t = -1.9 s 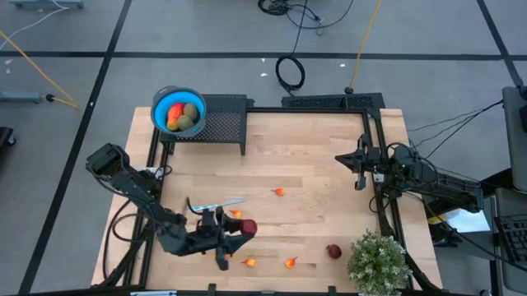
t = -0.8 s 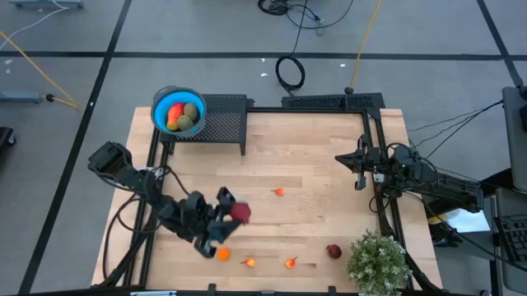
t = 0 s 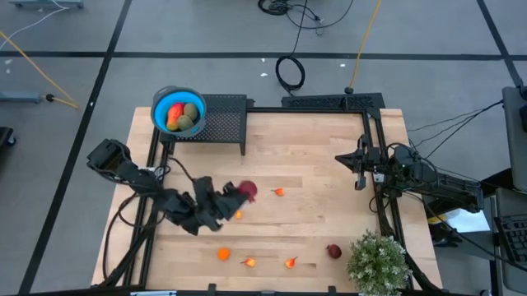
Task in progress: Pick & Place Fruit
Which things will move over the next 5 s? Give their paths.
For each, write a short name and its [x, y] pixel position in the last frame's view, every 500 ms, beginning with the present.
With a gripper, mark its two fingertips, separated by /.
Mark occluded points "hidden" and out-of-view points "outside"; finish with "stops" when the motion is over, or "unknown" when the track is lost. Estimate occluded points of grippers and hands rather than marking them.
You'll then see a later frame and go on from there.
dark red round fruit: [247, 190] [270, 215] [253, 195] [226, 147] [202, 115] [186, 107] [183, 108] [181, 109] hidden hidden [181, 109]
robot's left gripper: [254, 190]/[250, 197] [274, 216]/[276, 219] [253, 193]/[259, 195] [228, 143]/[235, 146] [202, 110]/[210, 113] [184, 103]/[194, 106] [175, 105]/[185, 107] [177, 105]/[187, 107] [180, 105]/[189, 108] [177, 104]/[191, 108] [184, 92]/[198, 96]

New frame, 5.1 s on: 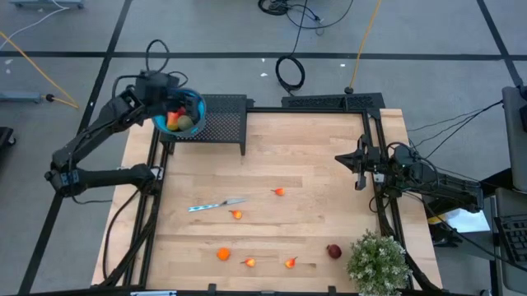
robot's left gripper: [190, 94]/[203, 99] [208, 107]/[216, 114] [219, 126]/[221, 128] [234, 151]/[234, 151] [221, 160]/[221, 160] [207, 159]/[207, 159] [200, 158]/[200, 158] [200, 159]/[200, 159] [200, 161]/[200, 162] [200, 167]/[200, 167] [200, 168]/[200, 169]
robot's right gripper: [335, 158]/[335, 158] [335, 158]/[335, 158] [335, 158]/[335, 158] [335, 159]/[335, 159] [326, 161]/[326, 161] [311, 169]/[311, 169] [311, 196]/[311, 196] [324, 229]/[324, 229] [326, 244]/[326, 244] [326, 254]/[326, 254] [333, 249]/[333, 248]

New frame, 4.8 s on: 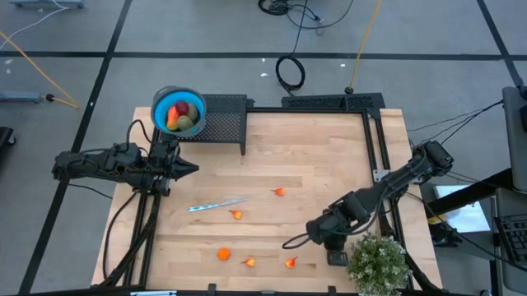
red pomegranate: hidden hidden hidden hidden hidden hidden hidden hidden hidden [297, 217] [288, 203]
robot's right gripper: [329, 251]/[329, 251] [333, 252]/[333, 245] [336, 256]/[339, 240] [332, 259]/[336, 244] [331, 258]/[336, 244] [332, 258]/[336, 243] [335, 259]/[338, 244] [333, 258]/[336, 245] [329, 254]/[331, 245] [301, 231]/[300, 222] [285, 210]/[281, 199]

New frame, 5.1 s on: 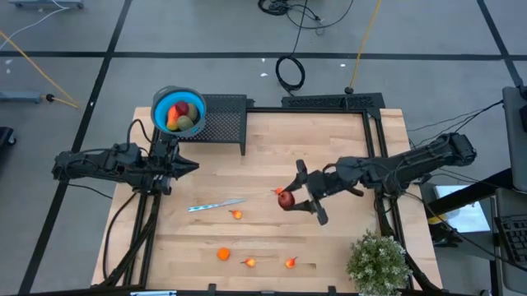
red pomegranate: [286, 200] [289, 188] [285, 173] [282, 163] [282, 170] [283, 180] [287, 190] stops
robot's left gripper: [200, 166]/[200, 167] [200, 166]/[200, 167] [200, 165]/[200, 167] [206, 164]/[206, 165] [223, 171]/[223, 172] [244, 185]/[244, 186] [266, 195]/[266, 197] [272, 194]/[273, 197] [272, 182]/[276, 192] [274, 179]/[278, 190] [282, 181]/[284, 192]
robot's right gripper: [284, 208]/[279, 195] [285, 196]/[283, 181] [286, 191]/[285, 175] [276, 164]/[278, 153] [277, 178]/[277, 167] [279, 185]/[278, 174] [285, 200]/[281, 188] stops

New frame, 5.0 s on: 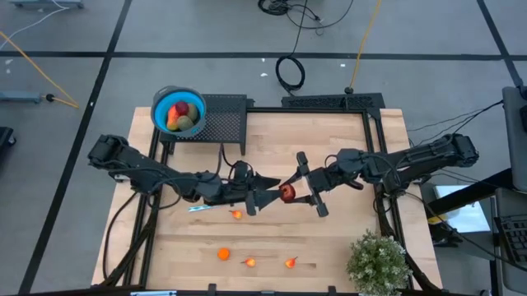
red pomegranate: [287, 192] [285, 188] [283, 188] [281, 182] stops
robot's left gripper: [282, 181]/[284, 192] [283, 185]/[284, 200] [284, 176]/[286, 190] [285, 176]/[287, 190] [287, 173]/[289, 182] stops
robot's right gripper: [284, 199]/[279, 186] [282, 197]/[278, 184] [281, 196]/[278, 184] [278, 190]/[275, 178] [277, 189]/[275, 177] [277, 187]/[274, 173] [278, 190]/[275, 174] [279, 191]/[276, 174] [277, 188]/[276, 170] [278, 185]/[277, 167] [292, 184]/[291, 166]

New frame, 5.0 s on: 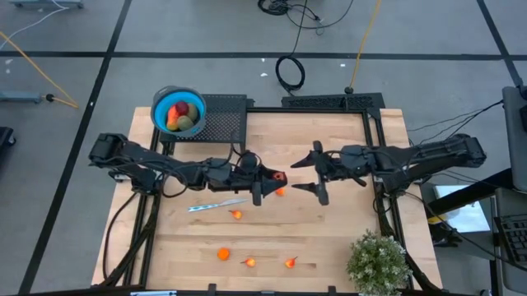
red pomegranate: [279, 179] [261, 162] [244, 141] [221, 127] [195, 116] [177, 111] stops
robot's left gripper: [285, 174]/[287, 182] [266, 156]/[270, 164] [248, 134]/[254, 141] [223, 119]/[231, 125] [197, 109]/[205, 114] [173, 108]/[184, 110] [165, 110]/[176, 110] [164, 112]/[175, 112] [169, 114]/[179, 114] stops
robot's right gripper: [292, 184]/[291, 166] [308, 179]/[308, 168] [325, 169]/[325, 169] [336, 166]/[336, 166] [342, 166]/[342, 166] [345, 162]/[345, 162] [345, 161]/[345, 161] [345, 162]/[345, 162] [345, 163]/[345, 163] [339, 169]/[339, 169] [336, 170]/[336, 170]

